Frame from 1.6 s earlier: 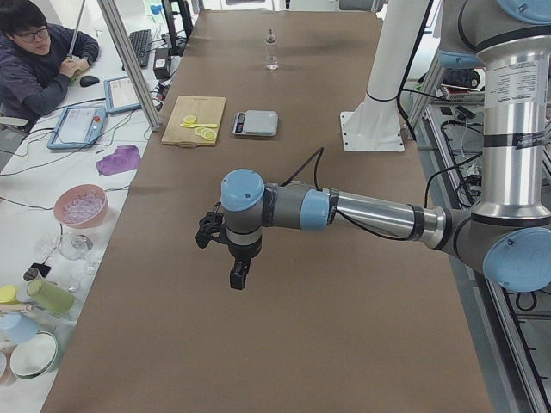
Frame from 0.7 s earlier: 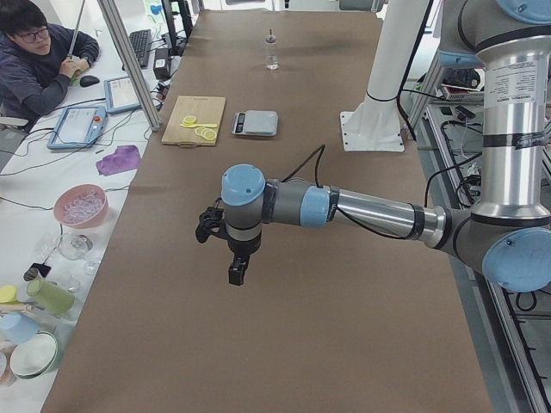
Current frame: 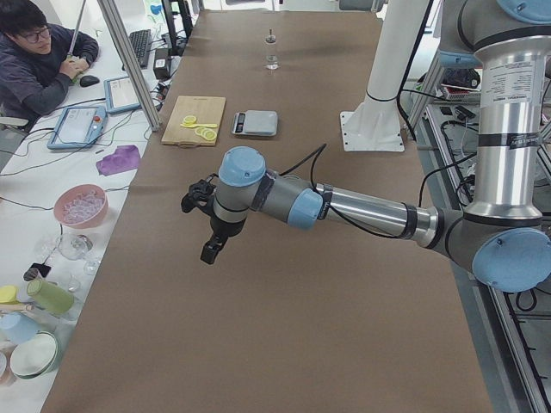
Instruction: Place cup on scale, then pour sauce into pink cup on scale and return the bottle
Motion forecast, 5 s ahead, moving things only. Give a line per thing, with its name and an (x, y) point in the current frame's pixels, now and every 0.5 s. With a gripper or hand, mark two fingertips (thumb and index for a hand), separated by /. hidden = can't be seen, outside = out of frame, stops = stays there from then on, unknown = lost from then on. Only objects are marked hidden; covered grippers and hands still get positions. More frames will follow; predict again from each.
green-handled reacher stick: (77, 33) (94, 32) (106, 32) (109, 36) (113, 40) stops
left gripper: (207, 262)/(210, 255) (193, 256)/(197, 248) (191, 245)/(195, 237) (206, 227)/(210, 219) (222, 209)/(225, 201) (229, 198)/(231, 190) (231, 196)/(234, 188) (235, 197)/(237, 189) (241, 198)/(242, 189) (244, 195)/(245, 186) (246, 189)/(247, 182)
hand on the left: (71, 59)/(77, 65) (82, 55)/(89, 61) (90, 53)/(97, 59) (93, 56)/(100, 61) (96, 58)/(103, 63) (76, 45)/(83, 49) (62, 40)/(69, 44) (63, 48)/(69, 52) (65, 57)/(69, 60) (64, 59)/(67, 62) (61, 58)/(64, 61)
hand on the right: (76, 62)/(73, 72) (68, 66)/(66, 74) (64, 68)/(62, 75) (64, 68)/(60, 75) (64, 68)/(59, 75) (85, 38)/(87, 42) (97, 15)/(105, 15) (88, 27)/(92, 29) (73, 57)/(72, 65) (66, 70)/(63, 81) (66, 71)/(63, 82)

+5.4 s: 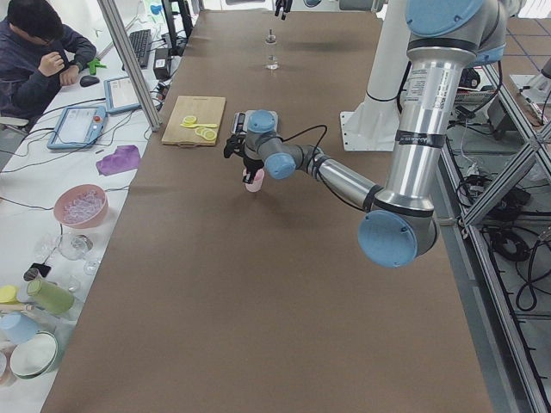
pink cup: (253, 179) (250, 138) (252, 126) (254, 117) (256, 110) stops
left gripper: (247, 183)/(248, 177) (246, 139)/(241, 134) (249, 127)/(245, 122) (252, 118)/(249, 112) (255, 110)/(253, 105) (254, 112)/(253, 107) (254, 114)/(254, 108) (253, 116)/(253, 109) (245, 109)/(244, 102) (233, 125)/(230, 118) (212, 194)/(204, 188)
hand on the left: (59, 57)/(62, 60) (36, 35)/(41, 34) (47, 31)/(52, 28) (61, 28)/(66, 25) (71, 29)/(77, 26) (65, 41)/(70, 44) (59, 34)/(65, 34) (54, 30)/(62, 26) stops

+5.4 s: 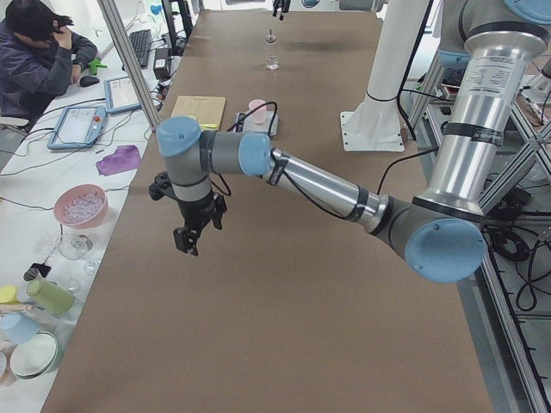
left gripper: (194, 255)/(181, 249) (237, 314)/(236, 307) (245, 322)/(246, 314) (251, 324)/(252, 316) stops
right gripper: (274, 16)/(281, 20) (275, 18)/(283, 21) (272, 20)/(281, 23) (268, 22)/(279, 25) (265, 25)/(277, 28) (263, 32)/(277, 34) (262, 38)/(276, 40) (264, 40)/(279, 42) (267, 41)/(282, 45) stops
hand on the left: (54, 33)/(59, 24) (54, 33)/(57, 23) (54, 33)/(57, 22) (54, 33)/(56, 22) (54, 33)/(56, 22) (54, 33)/(55, 22) (54, 33)/(55, 21) (55, 29)/(58, 19) (56, 26)/(62, 17) (59, 26)/(68, 28) (57, 30)/(69, 41)

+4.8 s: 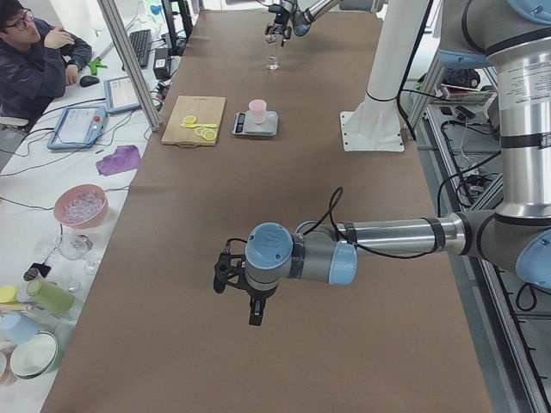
clear glass sauce bottle: (271, 52) (271, 52) (271, 52) (271, 52) (271, 52) (271, 52) (270, 51) (267, 50) (265, 48) (262, 48) (259, 48)
right gripper: (267, 42)/(282, 46) (265, 45)/(280, 48) (263, 48)/(278, 51) (262, 50)/(277, 53) (263, 52)/(277, 54) (263, 53)/(277, 56) (263, 53)/(275, 56) (261, 51)/(272, 54) (259, 49)/(269, 52) (257, 49)/(266, 52) (254, 50)/(264, 53)
hand on the left: (61, 28)/(72, 39) (53, 32)/(66, 43) (46, 35)/(60, 47) (39, 38)/(53, 48) (32, 39)/(45, 46) (26, 40)/(38, 44) stops

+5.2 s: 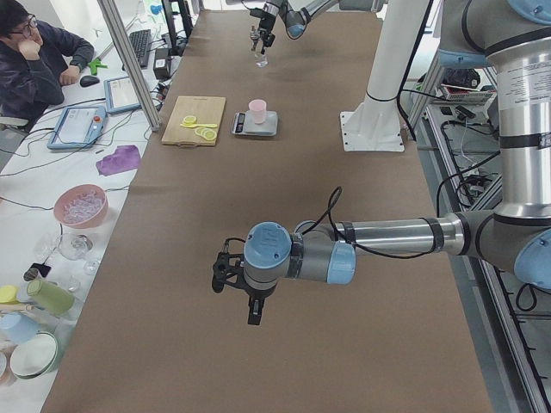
clear glass sauce bottle: (258, 48) (256, 51) (258, 57) (261, 63) (264, 66) stops
left gripper: (254, 324)/(255, 317) (255, 328)/(256, 320) (256, 331)/(257, 323) (257, 335)/(258, 327) (257, 337)/(259, 329) (258, 338)/(260, 330) (260, 341)/(261, 332) (261, 343)/(262, 335) (263, 345)/(263, 336) stops
right gripper: (253, 50)/(263, 53) (250, 53)/(260, 57) (253, 58)/(263, 64) (256, 64)/(266, 70) (260, 69)/(269, 76) (261, 72)/(270, 79) (260, 73)/(269, 80) (259, 74)/(268, 80) (258, 74)/(267, 80) stops
hand on the left: (23, 40)/(34, 43) (20, 44)/(32, 44) (20, 42)/(32, 43) (21, 41)/(33, 43) (21, 40)/(34, 42) (20, 40)/(33, 42) (19, 41)/(32, 43) (17, 41)/(30, 43) (14, 41)/(27, 43) stops
hand on the right: (63, 75)/(63, 84) (63, 75)/(63, 84) (63, 75)/(63, 84) (63, 75)/(63, 84) (63, 75)/(63, 84) (63, 75)/(63, 84) (63, 75)/(63, 84) (58, 68)/(57, 74) (49, 53)/(46, 52) (40, 38)/(34, 29) (36, 30)/(29, 17)

